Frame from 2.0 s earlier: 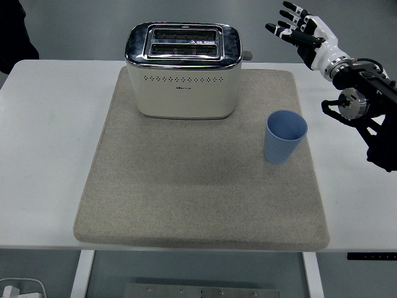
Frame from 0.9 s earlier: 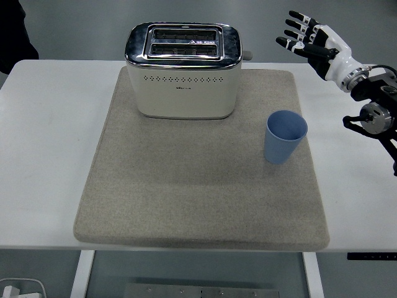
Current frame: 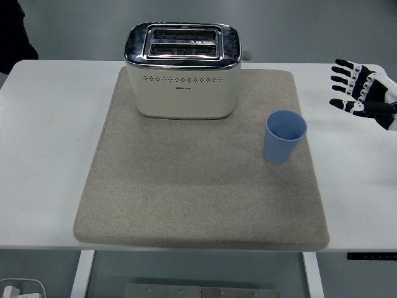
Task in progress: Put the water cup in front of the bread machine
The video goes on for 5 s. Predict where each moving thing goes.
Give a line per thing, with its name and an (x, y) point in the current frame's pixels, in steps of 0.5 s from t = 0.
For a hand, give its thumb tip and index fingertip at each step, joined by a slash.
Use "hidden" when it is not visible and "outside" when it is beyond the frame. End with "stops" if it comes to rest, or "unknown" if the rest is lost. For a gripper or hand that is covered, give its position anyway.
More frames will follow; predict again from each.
blue plastic cup: (284, 136) (284, 136) (284, 136) (284, 136) (284, 136) (284, 136) (281, 135) (275, 130) (261, 121) (239, 116) (213, 115)
black and white robot hand: (331, 102)/(337, 61) (320, 141)/(321, 97) (306, 150)/(308, 106) (296, 150)/(300, 107) (286, 150)/(290, 107) (275, 150)/(279, 108) (267, 149)/(273, 108) (262, 141)/(264, 105) (247, 131)/(252, 97) (224, 126)/(233, 92) (198, 124)/(208, 91)

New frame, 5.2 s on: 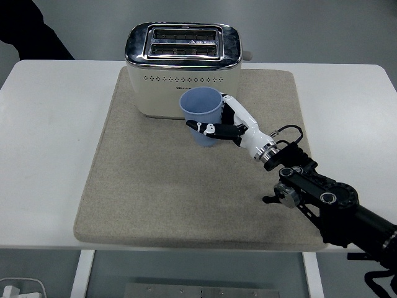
blue plastic cup: (203, 115) (211, 115) (213, 115) (207, 120) (202, 124) (203, 124) (203, 126) (201, 129) stops
black and white robot hand: (187, 123)/(198, 91) (195, 122)/(206, 92) (197, 122)/(208, 92) (191, 130)/(199, 97) (188, 134)/(192, 100) (188, 135)/(193, 99) (188, 137)/(194, 97) stops

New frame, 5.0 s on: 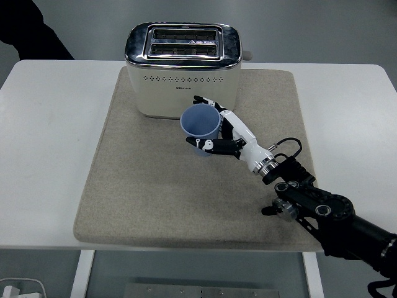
blue plastic cup: (201, 129) (203, 129) (206, 128) (212, 126) (215, 127) stops
black and white robot hand: (187, 139)/(195, 97) (191, 139)/(198, 97) (200, 137)/(208, 96) (217, 134)/(224, 93) (241, 130)/(247, 90) (261, 121)/(268, 81) (289, 88)/(301, 50) (298, 64)/(310, 27) (323, 42)/(339, 5) (332, 43)/(346, 7) (327, 51)/(334, 17)

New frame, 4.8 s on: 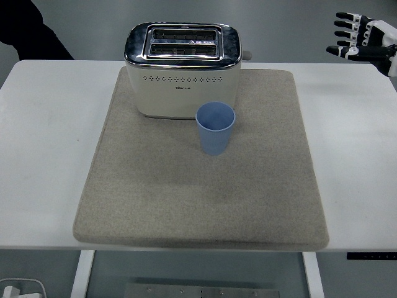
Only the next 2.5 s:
black and white robot hand: (328, 49)/(337, 15) (326, 54)/(330, 20) (329, 41)/(337, 8) (310, 31)/(324, 1) (283, 24)/(300, 2) (277, 15)/(294, 0)

